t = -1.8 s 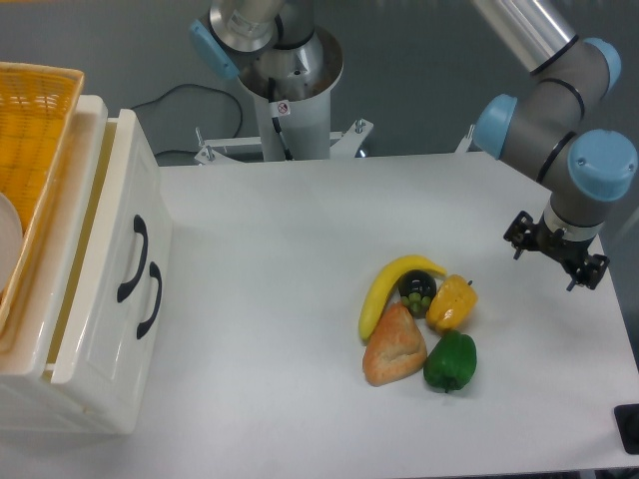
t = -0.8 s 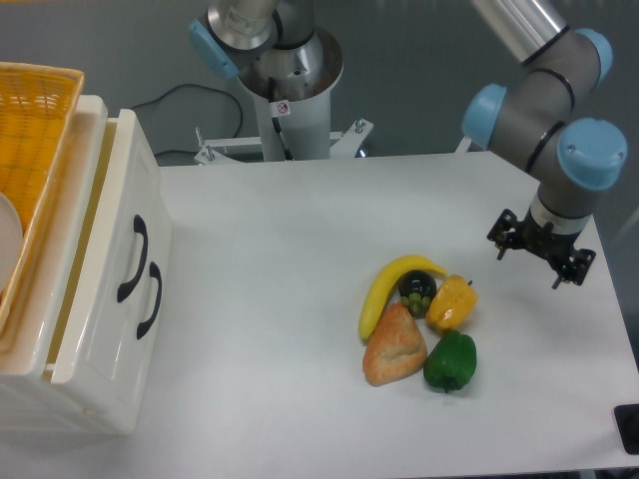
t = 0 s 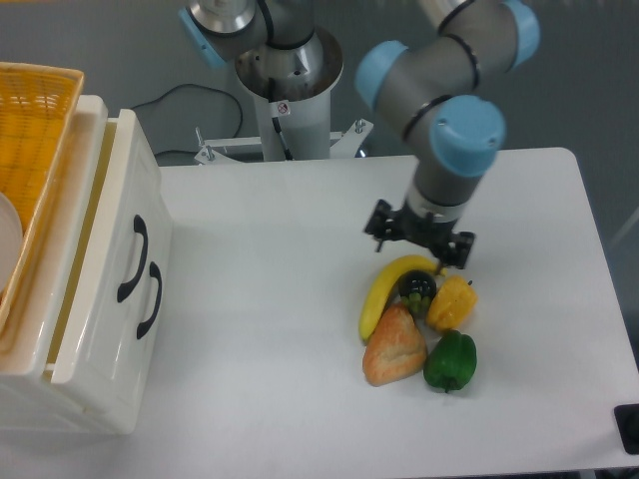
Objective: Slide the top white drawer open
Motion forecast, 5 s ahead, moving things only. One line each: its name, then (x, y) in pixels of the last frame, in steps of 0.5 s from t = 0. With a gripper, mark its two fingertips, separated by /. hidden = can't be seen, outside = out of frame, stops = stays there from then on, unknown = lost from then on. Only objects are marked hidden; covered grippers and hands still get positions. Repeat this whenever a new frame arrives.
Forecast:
gripper: (436, 267)/(382, 246) (339, 268)/(284, 247) (291, 257)/(238, 236) (251, 262)/(196, 238) (235, 264)/(179, 240) (224, 262)/(167, 238) (207, 266)/(149, 244) (204, 269)/(146, 248) (196, 268)/(138, 247) (196, 274)/(139, 253) (192, 273)/(140, 253)

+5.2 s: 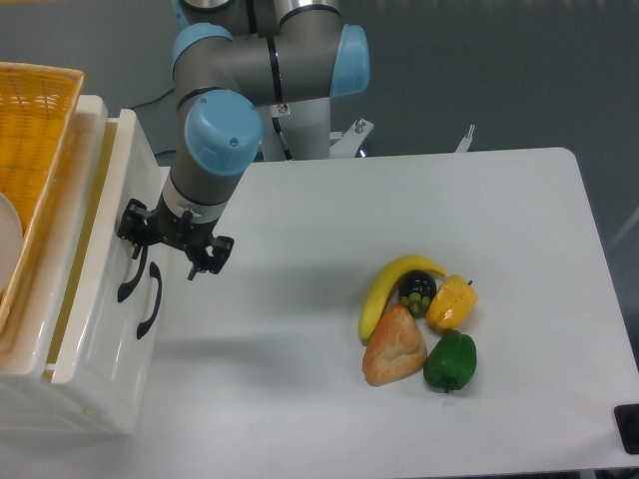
top white drawer: (98, 254) (101, 255) (105, 256) (108, 258) (110, 259) (112, 262) (114, 264) (117, 267) (124, 270) (136, 273) (146, 275)
gripper: (190, 273)/(139, 254) (183, 273)/(142, 257) (175, 271)/(147, 260) (171, 270)/(152, 262) (170, 268)/(156, 263) (171, 269)/(160, 264) (175, 274)/(163, 270) (177, 277)/(166, 273) (189, 279)/(178, 275) (217, 283)/(206, 279) (240, 287)/(228, 284)

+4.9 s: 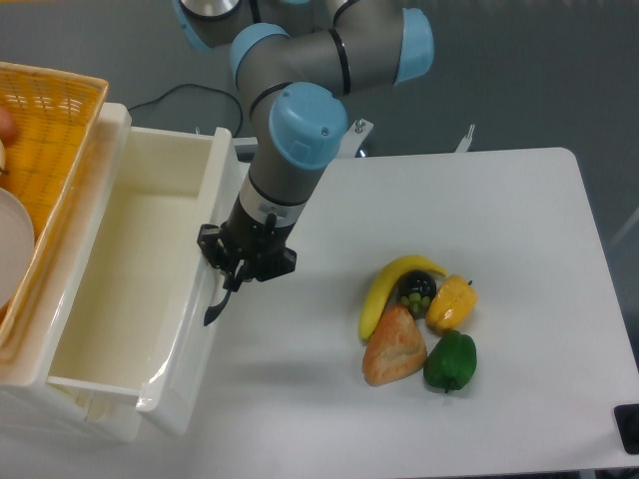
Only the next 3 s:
top white drawer: (145, 274) (154, 276) stops
gripper: (238, 287)/(226, 283) (256, 292)/(245, 289) (273, 292)/(261, 289) (295, 295)/(252, 282) (315, 296)/(261, 281) (377, 291)/(316, 276) (460, 284)/(400, 274)

